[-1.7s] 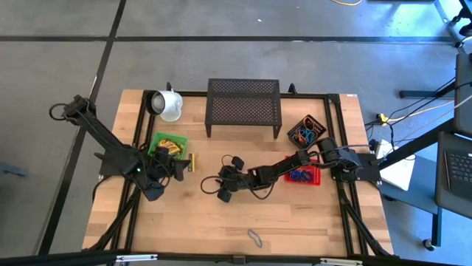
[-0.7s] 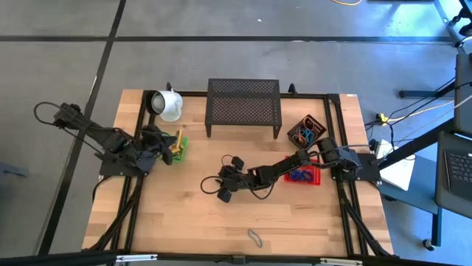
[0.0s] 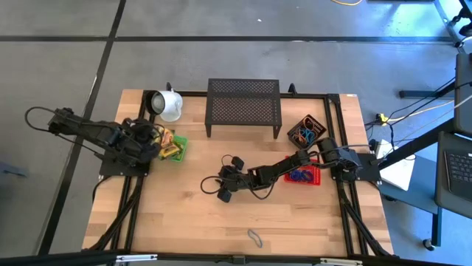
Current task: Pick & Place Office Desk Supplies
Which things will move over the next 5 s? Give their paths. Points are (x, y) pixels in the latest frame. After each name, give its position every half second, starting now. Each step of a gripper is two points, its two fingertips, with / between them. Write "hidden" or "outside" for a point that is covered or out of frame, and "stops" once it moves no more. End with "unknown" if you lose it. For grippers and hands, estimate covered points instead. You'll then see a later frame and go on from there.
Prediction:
robot's left gripper: (155, 134)/(155, 134) (159, 145)/(159, 145) (158, 150)/(158, 150) (158, 146)/(159, 146) (157, 147)/(160, 147) (154, 142)/(160, 144) (154, 145)/(160, 147) (165, 148)/(171, 150) (190, 155)/(194, 160) (204, 173)/(206, 180) (204, 179)/(206, 185)
robot's right gripper: (216, 182)/(219, 176) (216, 182)/(219, 176) (216, 182)/(219, 176) (216, 182)/(219, 176) (216, 182)/(219, 176) (216, 182)/(219, 176) (216, 182)/(219, 176) (217, 184)/(220, 177) (234, 218)/(235, 211) (250, 244)/(248, 237) (257, 244)/(254, 236)

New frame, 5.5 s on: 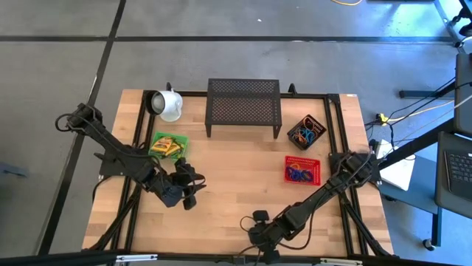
gray carabiner: hidden hidden hidden hidden (243, 222) (241, 217) (240, 212) (240, 211) (239, 211) (238, 209) (236, 208)
robot's left gripper: (204, 179)/(206, 185) (204, 178)/(206, 185) (204, 178)/(206, 185) (204, 178)/(206, 185) (204, 177)/(206, 184) (208, 181)/(210, 188) (224, 200)/(224, 207) (231, 206)/(231, 213) (236, 205)/(235, 213) stops
robot's right gripper: (256, 247)/(254, 239) (254, 242)/(253, 235) (252, 231)/(252, 231) (248, 227)/(248, 227) (243, 219)/(243, 219) (242, 213)/(242, 213) (241, 212)/(241, 212) (241, 212)/(241, 212) (241, 211)/(241, 211) (239, 210)/(239, 210) (237, 208)/(237, 208)

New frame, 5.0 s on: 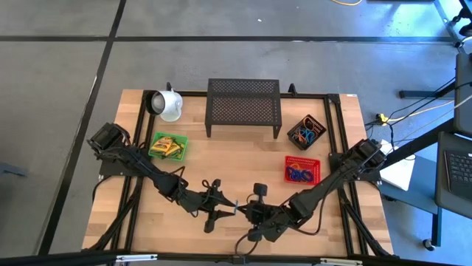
robot's left gripper: (236, 207)/(235, 214) (236, 206)/(235, 213) (235, 210)/(235, 210) (236, 206)/(236, 206) (236, 205)/(236, 205) (232, 213)/(232, 214) (234, 213)/(234, 213) (235, 211)/(235, 211) (235, 209)/(235, 210) (228, 198)/(228, 207) (220, 188)/(220, 197)
robot's right gripper: (237, 208)/(237, 208) (234, 208)/(234, 208) (233, 215)/(233, 212) (228, 217)/(231, 206) (227, 214)/(231, 203) (231, 227)/(233, 215) (229, 216)/(233, 205) (226, 209)/(230, 200) (228, 205)/(228, 204) (234, 202)/(234, 201) (268, 171)/(268, 171)

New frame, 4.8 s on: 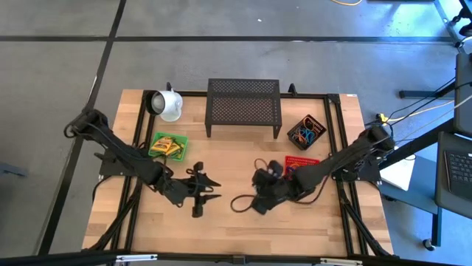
robot's right gripper: (251, 186)/(251, 186) (290, 144)/(290, 143) (306, 128)/(307, 128) (301, 130)/(301, 130) (299, 130)/(302, 130) (295, 134)/(305, 131) (293, 137)/(305, 133) (291, 149)/(301, 145) (285, 148)/(294, 143) (274, 137)/(284, 133) (268, 135)/(277, 131)

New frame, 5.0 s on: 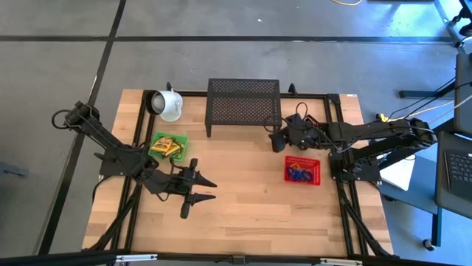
black plastic basket: (306, 132) (306, 132) (306, 132) (306, 132) (307, 132) (309, 133) (312, 130) (307, 113) (280, 104) (268, 102) (270, 98)
robot's right gripper: (268, 135)/(277, 131) (291, 144)/(301, 138) (292, 144)/(303, 139) (295, 143)/(303, 139) (294, 142)/(298, 140) (297, 143)/(298, 142) (303, 143)/(303, 143) (302, 130)/(303, 130) (272, 121)/(272, 121) (268, 122)/(268, 121) (268, 115)/(269, 114)

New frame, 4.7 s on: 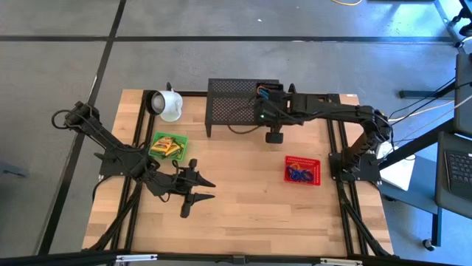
robot's right gripper: (268, 119)/(268, 118) (268, 114)/(269, 113) (267, 113)/(268, 112) (267, 114)/(268, 112) (267, 115)/(269, 108) (273, 118)/(279, 112) (279, 163)/(285, 157) (280, 174)/(287, 170) (275, 171)/(282, 168) (282, 171)/(289, 169) (286, 171)/(286, 170)

